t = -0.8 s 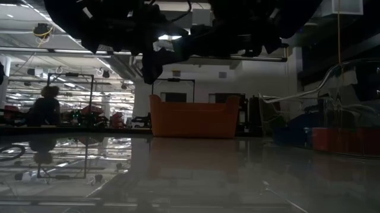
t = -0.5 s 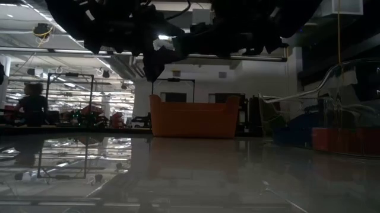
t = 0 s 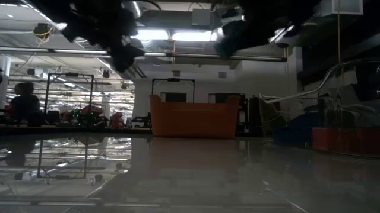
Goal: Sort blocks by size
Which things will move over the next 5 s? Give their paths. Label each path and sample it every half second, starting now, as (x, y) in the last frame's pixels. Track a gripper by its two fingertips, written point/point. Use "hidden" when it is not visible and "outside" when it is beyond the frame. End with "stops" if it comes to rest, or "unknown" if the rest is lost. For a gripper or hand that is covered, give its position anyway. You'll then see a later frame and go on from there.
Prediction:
robot's left gripper: (145, 55)/(140, 37) (125, 44)/(118, 31) (121, 43)/(113, 29) (104, 35)/(92, 20) (97, 54)/(86, 41) (101, 52)/(90, 42) stops
robot's right gripper: (220, 43)/(214, 45) (285, 64)/(281, 68) (302, 67)/(293, 76) (306, 26)/(298, 38) (314, 26)/(305, 42) (312, 43)/(302, 57) (306, 46)/(295, 57) (315, 57)/(300, 67) (312, 52)/(299, 62) stops

